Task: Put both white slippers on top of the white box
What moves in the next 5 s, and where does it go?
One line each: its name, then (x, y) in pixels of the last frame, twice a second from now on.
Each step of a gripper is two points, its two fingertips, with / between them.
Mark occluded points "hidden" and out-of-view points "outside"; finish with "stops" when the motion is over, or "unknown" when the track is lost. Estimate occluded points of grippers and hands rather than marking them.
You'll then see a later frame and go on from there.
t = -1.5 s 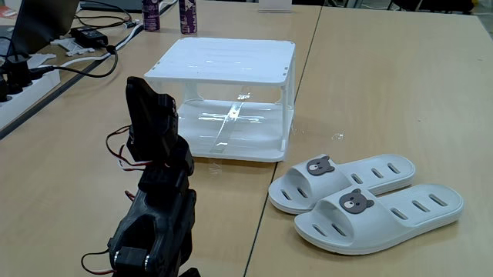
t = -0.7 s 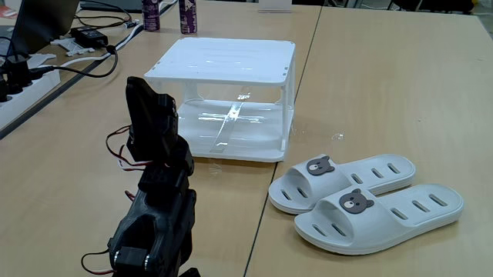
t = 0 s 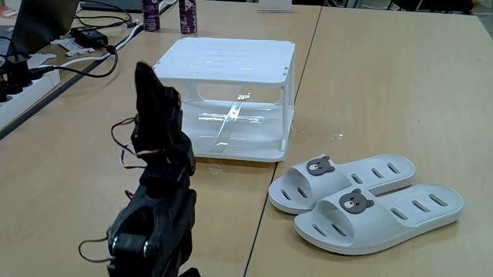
white slipper with bear decoration: (342, 182) (342, 182) (342, 182) (342, 182) (342, 182) (346, 179) (351, 175) (357, 171) (365, 42) (333, 3) (261, 4)
gripper: (143, 66)/(143, 66) (201, 61)/(201, 61) (244, 156)/(244, 156) (281, 180)/(281, 180) (293, 162)/(290, 174) (331, 158)/(327, 173) (335, 157)/(330, 172) (349, 142)/(349, 143) (352, 9)/(351, 10) outside outside

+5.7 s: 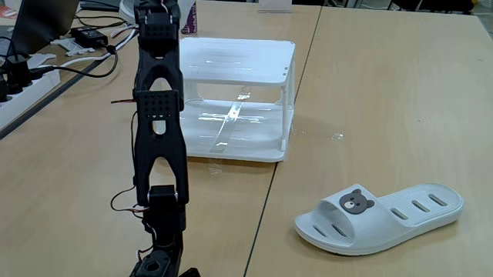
white slipper with bear decoration: (160, 5) (173, 25) (186, 45) (188, 49) stops
gripper: outside (188, 7)/(188, 8) (187, 9)/(184, 28) (187, 21)/(183, 46) (179, 9)/(174, 38) outside/(170, 13) (187, 97)/(187, 97) (264, 163)/(264, 163) (311, 197)/(311, 197) (324, 194)/(322, 200) (364, 188)/(359, 203)

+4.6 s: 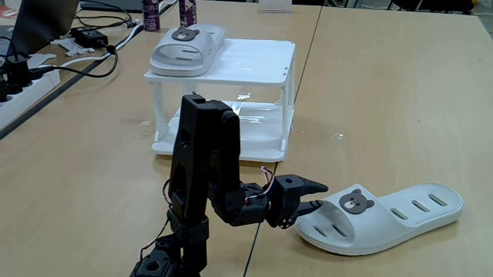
white slipper with bear decoration: (379, 219) (381, 219) (388, 216) (395, 197) (408, 116) (397, 41) (348, 9) (281, 2) (229, 2) (229, 11) (245, 28)
gripper: (330, 190)/(327, 197) (370, 185)/(364, 201) (383, 188)/(377, 203) (384, 186)/(384, 186) (421, 73)/(421, 73) outside outside outside outside outside (237, 4)/(237, 4)

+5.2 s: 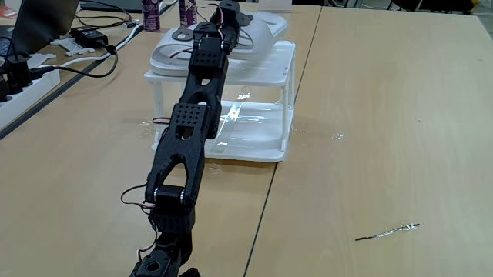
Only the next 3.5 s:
white slipper with bear decoration: (246, 35) (246, 45) (246, 48) (245, 52) stops
gripper: (238, 7)/(237, 7) (235, 9)/(231, 26) (230, 17)/(225, 39) (224, 19)/(219, 43) (207, 3)/(203, 31) outside (159, 11)/(159, 11) (135, 84)/(135, 84)

